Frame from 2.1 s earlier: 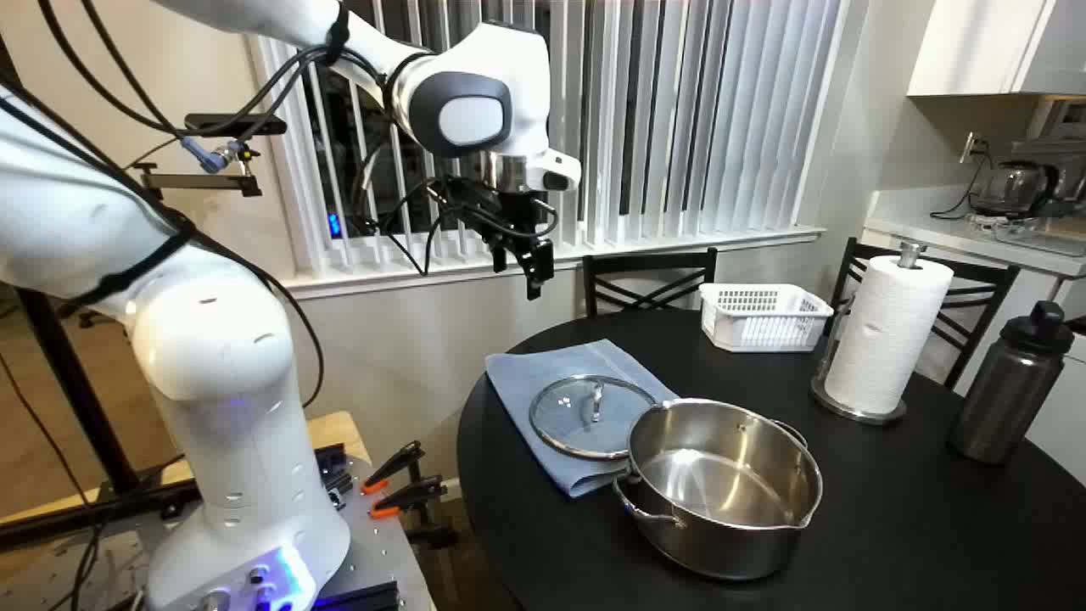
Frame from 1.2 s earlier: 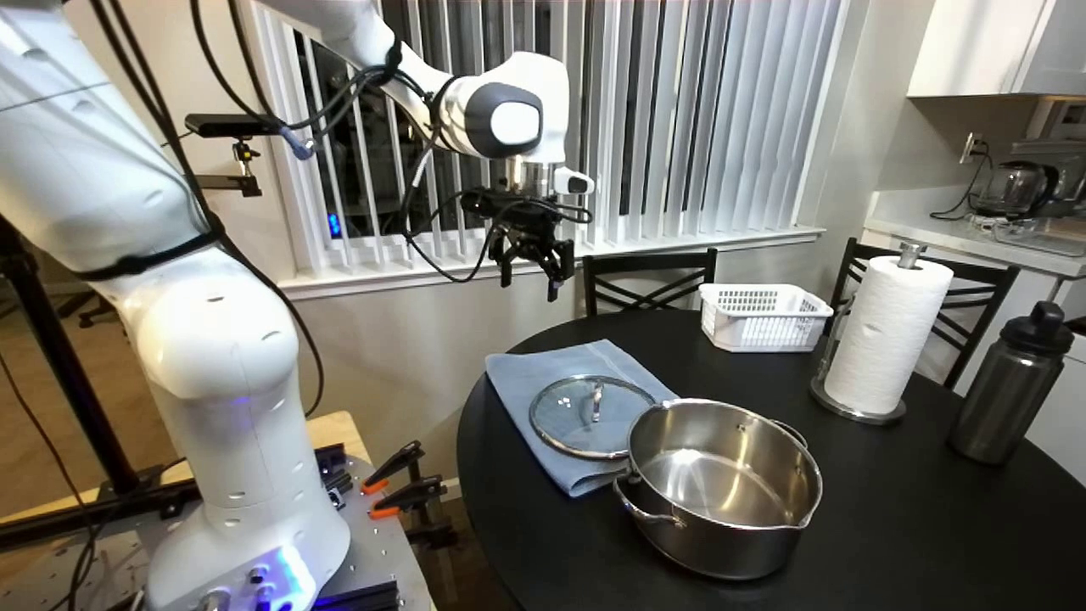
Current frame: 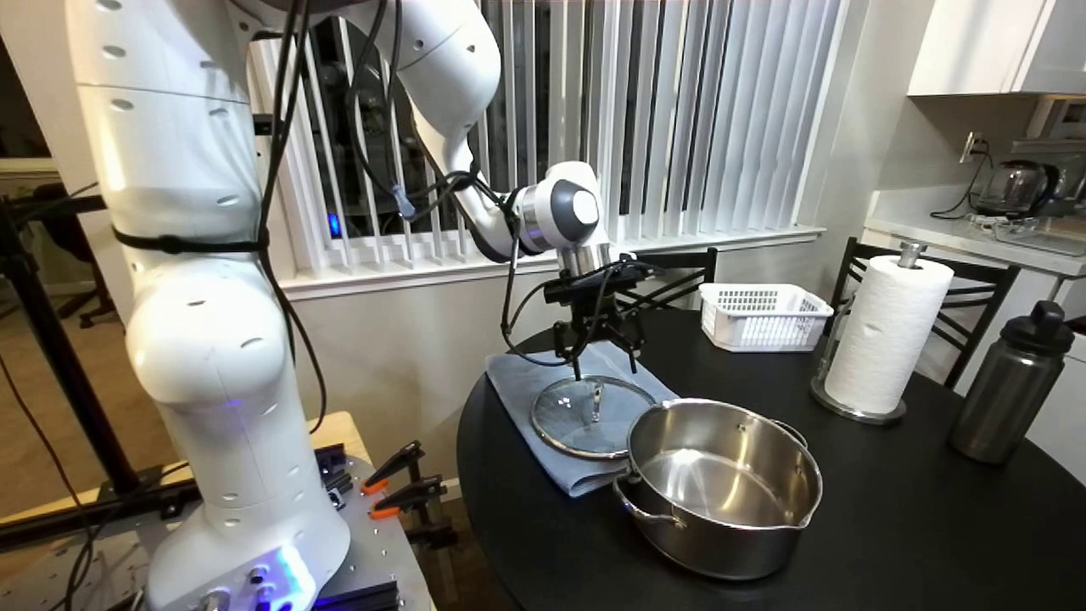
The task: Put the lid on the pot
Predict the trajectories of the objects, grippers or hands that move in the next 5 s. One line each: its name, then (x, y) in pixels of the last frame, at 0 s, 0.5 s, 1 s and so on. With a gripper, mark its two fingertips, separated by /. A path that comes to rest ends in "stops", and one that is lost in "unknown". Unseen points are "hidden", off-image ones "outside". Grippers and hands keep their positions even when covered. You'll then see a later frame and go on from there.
glass pot lid: (594, 414) (594, 414) (594, 414) (594, 414) (594, 414) (595, 415) (594, 408) (595, 375) (618, 361) (680, 385) (712, 433)
gripper: (633, 373)/(582, 380) (621, 383)/(574, 380) (617, 387)/(572, 381) (621, 386)/(577, 379) (618, 399)/(587, 393) (604, 398)/(595, 396) (601, 392)/(593, 390) (596, 350)/(587, 349) (623, 338)/(613, 336) (690, 362)/(679, 358) (718, 411)/(707, 406)

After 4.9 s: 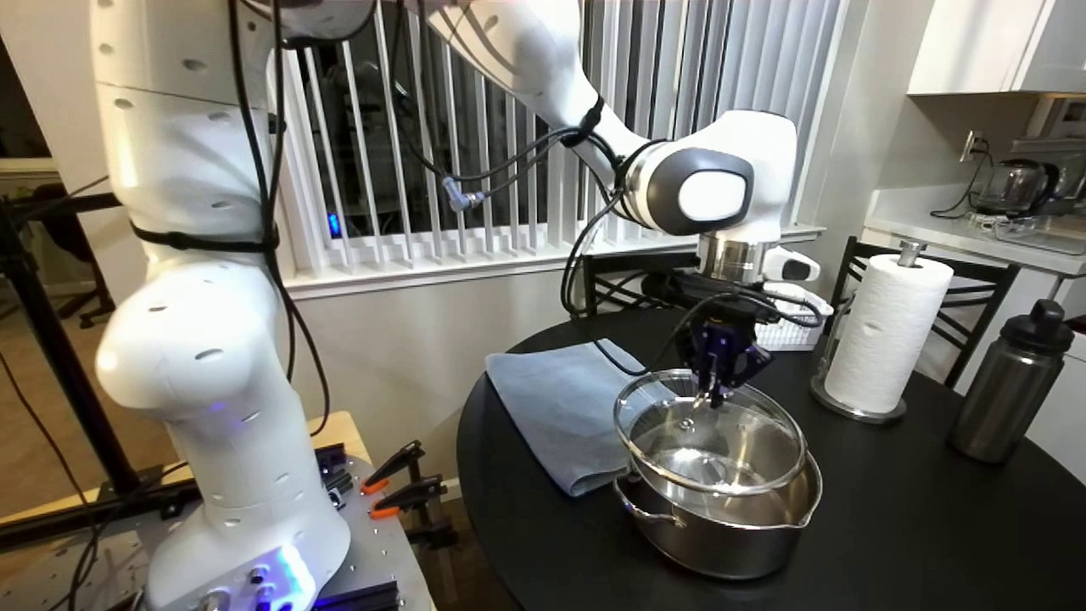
glass pot lid: (709, 429) (730, 453) (730, 453) (721, 438) (718, 445) (715, 455) stops
gripper: (715, 407)/(704, 401) (740, 431)/(729, 425) (737, 428)/(726, 422) (728, 417)/(717, 411) (723, 425)/(712, 420) (721, 432)/(711, 426) (724, 430)/(713, 424) (728, 429)/(717, 424) (736, 428)/(725, 423) (728, 428)/(717, 424) (742, 427)/(710, 414)

